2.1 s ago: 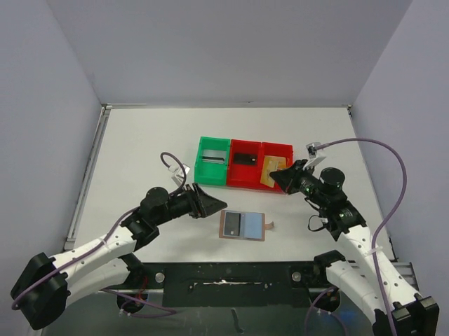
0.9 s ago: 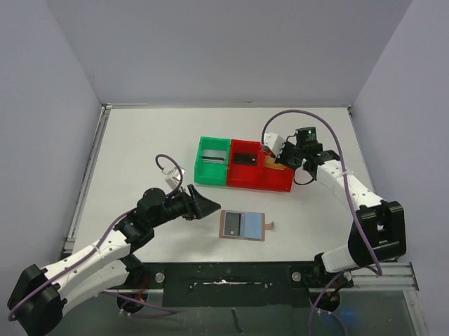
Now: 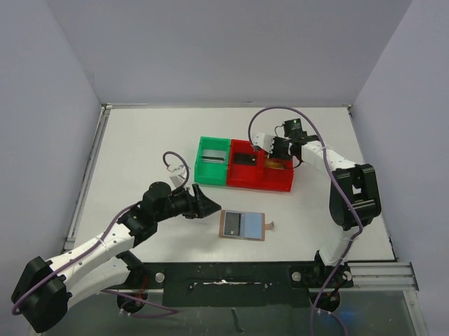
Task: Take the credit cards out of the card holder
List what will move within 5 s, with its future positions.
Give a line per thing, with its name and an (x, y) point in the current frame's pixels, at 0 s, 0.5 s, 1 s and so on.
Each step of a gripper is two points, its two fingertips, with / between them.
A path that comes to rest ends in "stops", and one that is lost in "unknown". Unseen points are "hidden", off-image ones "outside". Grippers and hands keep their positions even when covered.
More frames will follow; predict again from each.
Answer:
robot's left gripper: (211, 206)/(220, 206) (211, 206)/(219, 206) (211, 206)/(220, 207) (211, 207)/(220, 207) (211, 209)/(219, 209) (210, 207)/(218, 206) (205, 201)/(214, 198) (206, 205)/(215, 200) (210, 207)/(217, 203) (215, 210)/(221, 207) (223, 217)/(228, 215)
robot's right gripper: (276, 153)/(276, 153) (274, 158)/(275, 156) (275, 161)/(275, 157) (276, 164)/(276, 160) (274, 164)/(276, 158) (275, 147)/(287, 134) (274, 156)/(295, 154) (251, 190)/(264, 194) (234, 210)/(244, 213) (232, 215)/(240, 218) (235, 216)/(242, 220)

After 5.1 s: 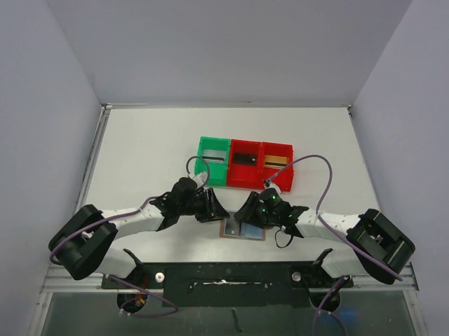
black credit card: (232, 224) (232, 224) (234, 225) (236, 223) (242, 221) (247, 222) (248, 224) (252, 219) (257, 212) (262, 204) (255, 181)
robot's left gripper: (225, 217)/(229, 216) (226, 223)/(230, 222) (228, 225)/(229, 225) (227, 224)/(229, 223) (226, 224)/(228, 223) (226, 223)/(228, 223) (234, 217)/(238, 217) (239, 224)/(239, 224) (239, 224)/(239, 224) (232, 222)/(234, 222) (212, 207)/(217, 206)
robot's right gripper: (235, 216)/(242, 220) (235, 217)/(240, 220) (234, 217)/(239, 220) (239, 221)/(239, 221) (247, 219)/(247, 219) (253, 218)/(253, 218) (254, 221)/(254, 221) (252, 221)/(254, 223) (248, 223)/(248, 223) (263, 207)/(263, 207) (256, 183)/(256, 183)

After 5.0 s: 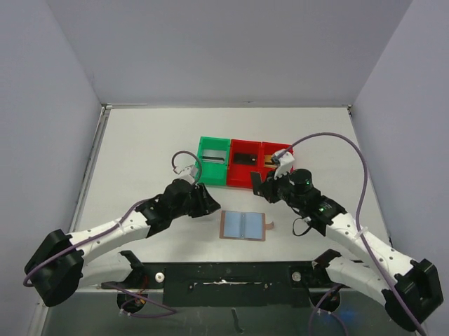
black credit card: (256, 183) (242, 159) hidden hidden hidden hidden hidden (246, 158) stops
robot's left gripper: (214, 207)/(220, 206) (201, 209)/(208, 208) (199, 211)/(206, 209) (198, 211)/(205, 209) (198, 212)/(205, 210) (200, 215)/(207, 213) (205, 216)/(211, 213) (207, 211)/(216, 208) (214, 215)/(223, 211) (221, 220)/(230, 217) (224, 224)/(232, 222)
robot's right gripper: (258, 186)/(258, 186) (250, 156)/(250, 156) (247, 154)/(247, 154) (248, 158)/(248, 157) (248, 162)/(249, 154) (249, 164)/(251, 152) (243, 156)/(253, 140) (255, 179)/(271, 180) (244, 213)/(257, 217) (252, 224)/(263, 228) (253, 226)/(260, 229)

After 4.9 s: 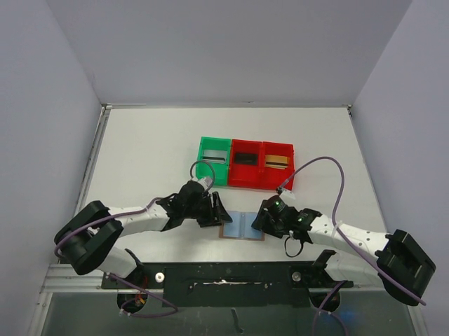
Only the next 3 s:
brown card holder with blue sleeves: (242, 225) (237, 223) (236, 223) (234, 222) stops
robot's left gripper: (223, 223)/(231, 220) (228, 226)/(233, 224) (227, 225)/(233, 224) (227, 224)/(231, 223) (227, 225)/(231, 224) (222, 223)/(227, 222) (184, 191)/(199, 186)
robot's right gripper: (253, 226)/(263, 230) (251, 226)/(256, 228) (249, 224)/(257, 227) (246, 224)/(254, 226) (236, 221)/(241, 223) (242, 216)/(249, 219) (282, 167)/(304, 175)

